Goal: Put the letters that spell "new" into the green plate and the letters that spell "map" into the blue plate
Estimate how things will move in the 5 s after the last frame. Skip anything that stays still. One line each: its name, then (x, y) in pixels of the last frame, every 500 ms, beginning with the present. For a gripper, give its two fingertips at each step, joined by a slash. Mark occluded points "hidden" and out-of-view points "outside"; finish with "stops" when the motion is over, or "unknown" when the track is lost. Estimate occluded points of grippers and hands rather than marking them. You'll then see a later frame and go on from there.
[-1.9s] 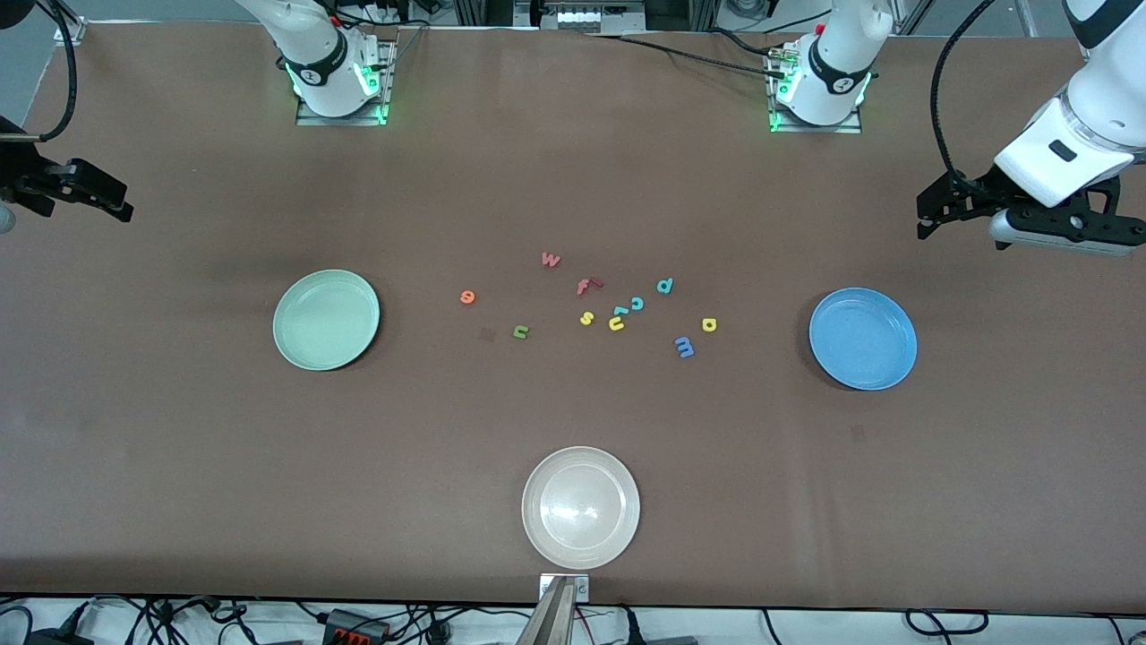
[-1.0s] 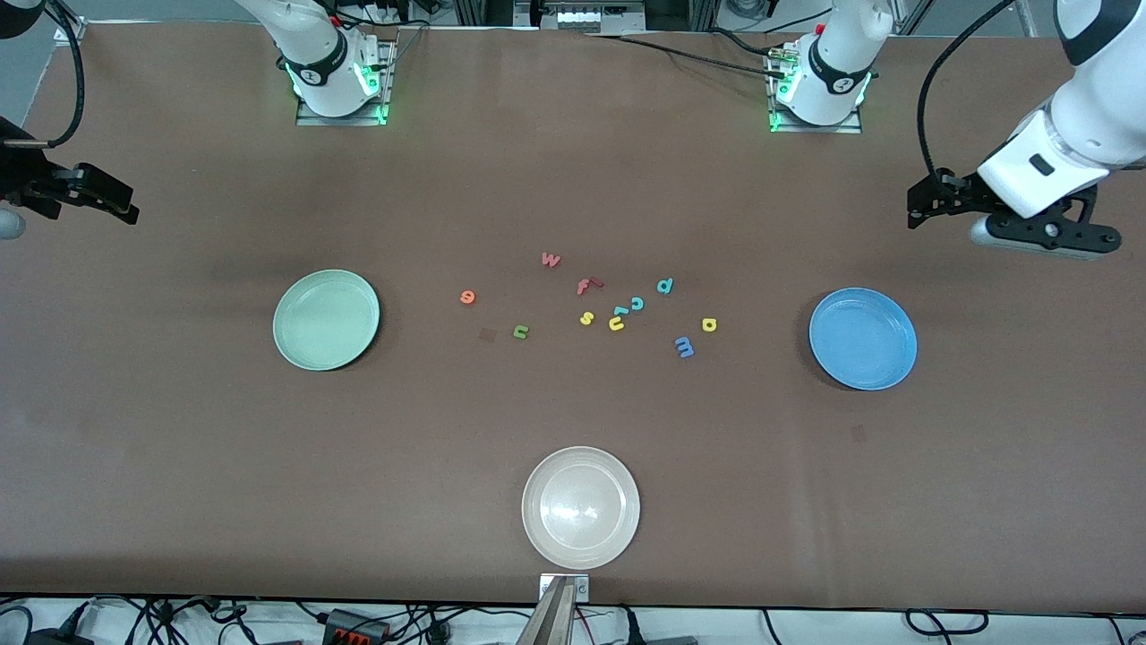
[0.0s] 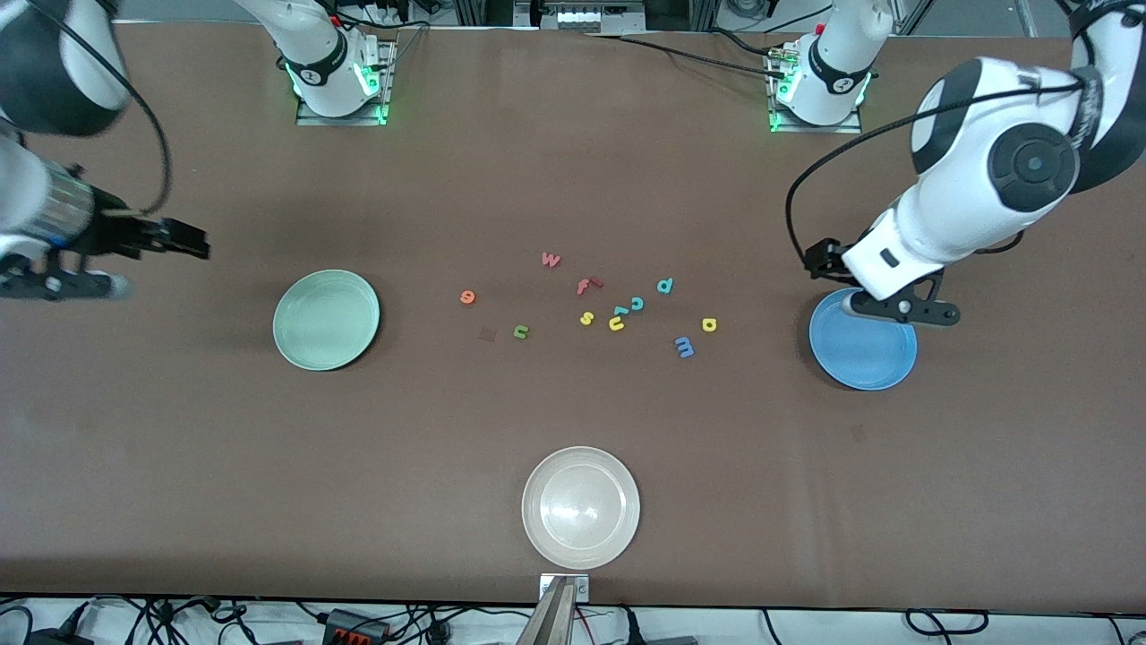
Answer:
orange letter e: (467, 297) (467, 297) (467, 297) hidden hidden hidden hidden hidden hidden (337, 324) hidden
blue letter m: (684, 346) (684, 346) (684, 346) hidden hidden hidden hidden hidden hidden (831, 342) (831, 342)
robot's left gripper: (814, 274)/(874, 282) (726, 316)/(780, 312) (681, 349)/(726, 342) (672, 352)/(694, 348) (682, 348)/(695, 346) (751, 334)/(766, 334) (835, 332)/(851, 333) (826, 335)/(849, 339) (760, 328)/(809, 340) (692, 316)/(738, 330) (696, 320)/(721, 328)
robot's right gripper: (147, 255)/(209, 255) (295, 304)/(351, 297) (413, 316)/(461, 301) (440, 312)/(483, 296) (447, 304)/(481, 291) (452, 303)/(477, 294) (457, 305)/(471, 300) (339, 325)/(355, 325) (322, 317)/(337, 318) (272, 327)/(320, 331) (376, 330)/(426, 330)

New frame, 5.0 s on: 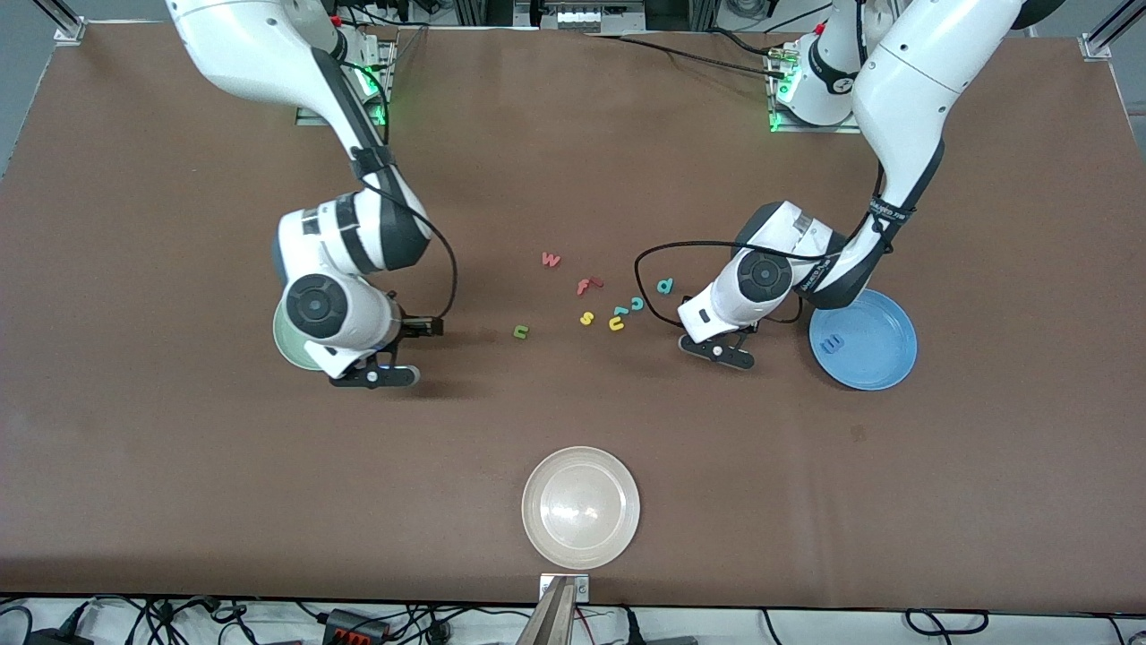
robot's left gripper: (696, 320)/(721, 328) (708, 325)/(721, 328) (795, 321)/(810, 324) (862, 325)/(877, 329) (826, 315)/(864, 328) (737, 287)/(781, 310) (649, 265)/(692, 283) (650, 278)/(687, 295) (659, 286)/(674, 293) (700, 296)/(714, 301) (815, 320)/(830, 328)
robot's right gripper: (376, 330)/(426, 330) (428, 344)/(474, 356) (485, 338)/(523, 353) (502, 332)/(533, 345) (510, 330)/(534, 341) (512, 331)/(532, 339) (502, 336)/(513, 342) (385, 324)/(398, 329) (349, 305)/(362, 309) (335, 301)/(356, 308) (347, 304)/(393, 316)

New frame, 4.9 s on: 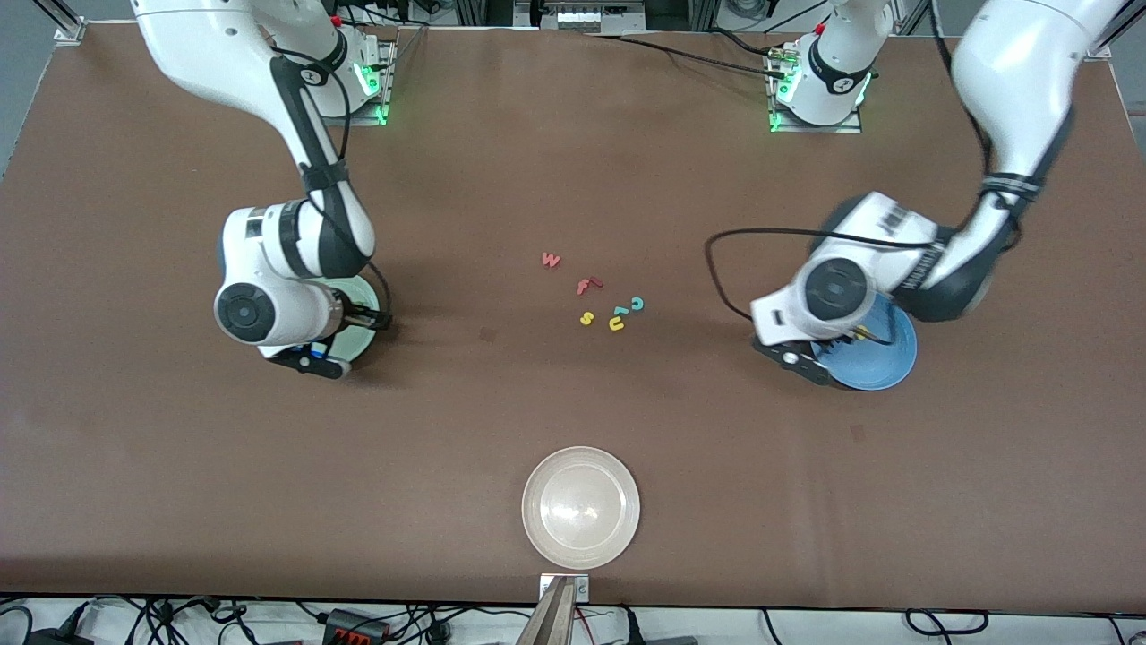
robot's left gripper: (799, 317)/(814, 324) (829, 314)/(849, 325) (818, 313)/(863, 338) (860, 317)/(920, 344) (916, 294)/(986, 318) (938, 278)/(1010, 291) (936, 257)/(1005, 259) (928, 252)/(996, 254) stops
robot's right gripper: (334, 304)/(380, 317) (439, 293)/(486, 296) (499, 273)/(545, 262) (515, 271)/(551, 244) (534, 283)/(557, 249) (543, 276)/(557, 251) (545, 273)/(555, 255) (532, 276)/(538, 266) (410, 312)/(420, 303) (315, 313)/(327, 308) (296, 308)/(308, 304)

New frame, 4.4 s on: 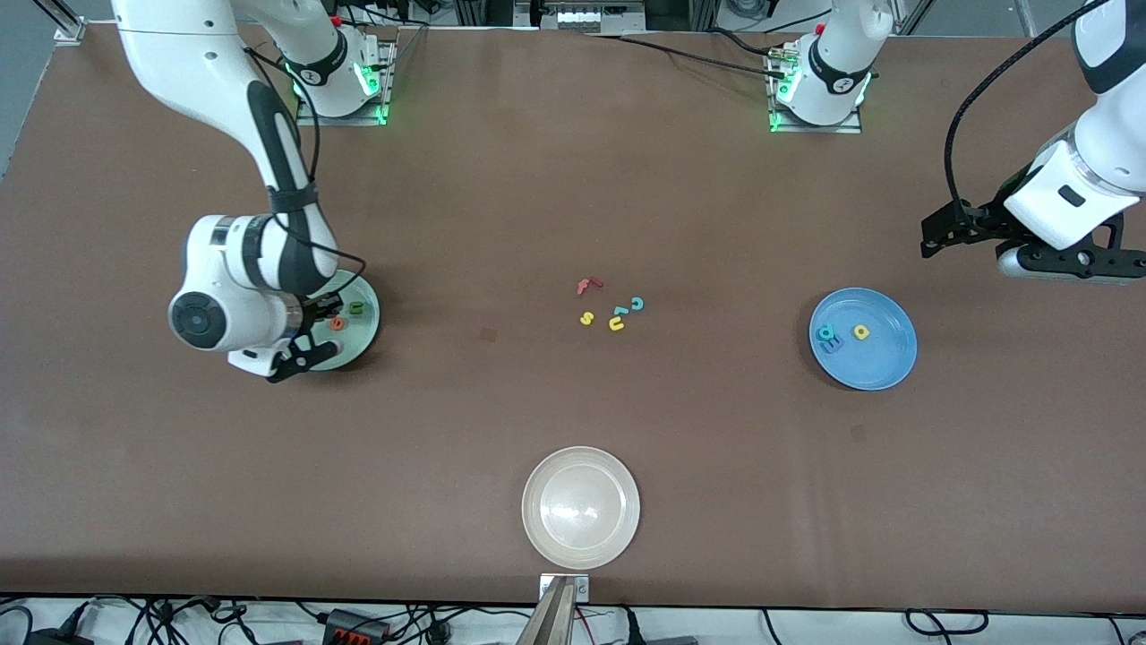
robot's right gripper: (322, 316)/(334, 310) (295, 308)/(307, 303) (292, 319)/(315, 312) (245, 322)/(294, 315) (205, 297)/(253, 311) (84, 278)/(144, 294) outside/(59, 253) (3, 240)/(75, 249) (6, 237)/(77, 246) (19, 213)/(93, 221) (31, 207)/(103, 215)

